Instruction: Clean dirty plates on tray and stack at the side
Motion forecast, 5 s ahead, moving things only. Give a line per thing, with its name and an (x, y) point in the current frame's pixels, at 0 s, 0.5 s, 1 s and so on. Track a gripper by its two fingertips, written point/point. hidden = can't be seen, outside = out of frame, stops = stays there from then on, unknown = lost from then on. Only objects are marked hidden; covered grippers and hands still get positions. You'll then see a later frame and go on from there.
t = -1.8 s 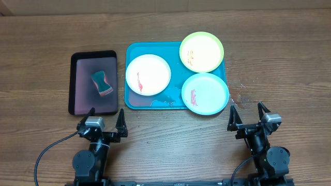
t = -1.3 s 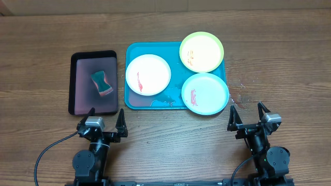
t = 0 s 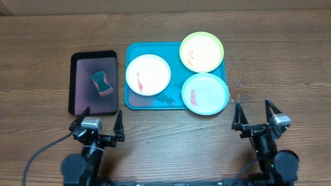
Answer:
left gripper: (88, 107)/(121, 110) (97, 80)/(113, 94) (105, 52)/(105, 78) (103, 49)/(108, 66) (89, 68)/(106, 65) (91, 68)/(108, 65) (92, 69)/(110, 64) (94, 69)/(111, 64) (95, 72)/(113, 67) (97, 79)/(114, 75) (95, 84)/(111, 81)
right gripper: (237, 103)/(267, 99) (238, 95)/(251, 79) (238, 86)/(235, 58) (220, 63)/(216, 41) (199, 57)/(197, 39) (182, 64)/(183, 52) (172, 71)/(175, 65) (166, 75)/(170, 73) stops

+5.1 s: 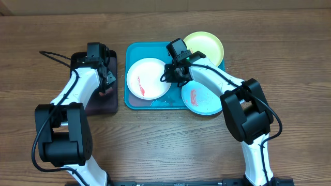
white plate: (149, 79) (149, 79) (149, 79) (149, 79) (149, 80) (150, 80) (150, 77) (151, 78) (152, 78) (154, 81) (154, 85)
green and pink sponge: (102, 83) (102, 83) (102, 83) (101, 81) (101, 77) (116, 72) (132, 75) (138, 83) (149, 87) (145, 84) (152, 89)
left gripper: (95, 85)/(111, 82) (95, 84)/(111, 81) (97, 84)/(109, 82) (97, 82)/(107, 80) (97, 77)/(106, 76) (112, 72)/(121, 70) (128, 75)/(137, 75) (134, 83)/(142, 84) (145, 86)/(154, 88) (141, 83)/(150, 85) (147, 88)/(156, 91)
right gripper: (167, 77)/(171, 76) (167, 77)/(171, 76) (167, 77)/(171, 76) (167, 77)/(171, 76) (168, 78)/(172, 77) (169, 78)/(172, 77) (169, 76)/(172, 76) (169, 76)/(172, 76) (170, 78)/(173, 78) (172, 81)/(175, 81) (173, 85)/(176, 85)

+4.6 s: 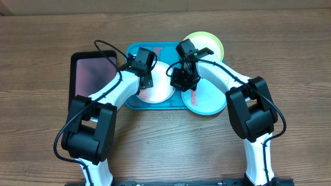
white plate: (155, 82) (154, 86) (148, 90) (148, 90) (148, 89) stops
green and pink sponge: (143, 84) (154, 91) (143, 87) (142, 87) (144, 88) (146, 89) (151, 85) (147, 86) (155, 85) (150, 90) (143, 82)
left gripper: (139, 83)/(148, 85) (149, 90)/(158, 92) (139, 86)/(147, 89) (138, 86)/(147, 88) (140, 87)/(149, 89) (142, 88)/(151, 90) (147, 84)/(156, 86) (142, 85)/(151, 87) (151, 84)/(159, 86) (146, 89)/(155, 91) (139, 82)/(148, 83)
right gripper: (172, 82)/(175, 82) (173, 85)/(176, 85) (168, 88)/(171, 88) stops

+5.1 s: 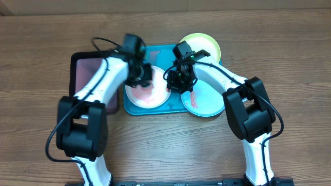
white plate: (148, 87) (159, 76) (171, 68) (175, 48) (173, 43) (170, 42) (175, 61) (208, 53) (251, 51) (252, 66) (252, 72)
green and pink sponge: (142, 80) (128, 79) stops
left gripper: (138, 80)/(146, 80) (124, 79)/(132, 78) stops
right gripper: (168, 86)/(171, 86) (176, 74)/(179, 74) (187, 64)/(190, 64) (188, 55)/(191, 54) (184, 54)/(187, 52) (180, 55)/(183, 53) (192, 59)/(195, 58) (228, 56)/(231, 56) (269, 61)/(272, 62) (266, 77)/(269, 80) (251, 84)/(258, 89)

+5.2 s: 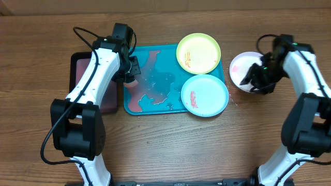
light blue plate: (205, 96) (205, 96) (202, 98) (176, 92) (156, 87) (156, 87) (156, 89) (156, 90) (156, 90) (159, 85) (159, 85)
green and pink sponge: (129, 77) (130, 77) (130, 77) (130, 77) (130, 77) (130, 77) (134, 79) (144, 86) (148, 91) (143, 81) (148, 83)
left gripper: (125, 78)/(134, 76) (126, 78)/(134, 76) (126, 78)/(134, 76) (126, 78)/(134, 76) (126, 78)/(134, 76) (126, 77)/(134, 76) (130, 79)/(139, 78) (140, 86)/(149, 86) (144, 91)/(153, 91) (139, 81)/(148, 82) (144, 83)/(153, 84)
right gripper: (242, 83)/(251, 91) (226, 96)/(230, 99) (223, 98)/(226, 100) (194, 93)/(197, 94) (173, 88)/(176, 89) (173, 88)/(176, 89) (173, 88)/(176, 90) (173, 89)/(176, 90) (173, 89)/(176, 90) (176, 88)/(179, 89) (176, 88)/(179, 89)

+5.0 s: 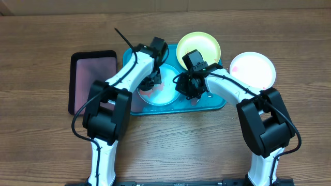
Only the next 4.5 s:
green and pink sponge: (148, 83) (154, 85) (157, 85) (153, 82) (157, 84) (154, 90) (155, 88) (157, 83) (159, 79) (167, 87)
left gripper: (144, 83)/(153, 84) (150, 84)/(158, 86) (153, 84)/(162, 86) (149, 81)/(158, 83) (153, 83)/(161, 85) (150, 89)/(159, 91) (151, 87)/(160, 89) (153, 82)/(162, 85) (155, 78)/(163, 80) (163, 86)/(172, 87)

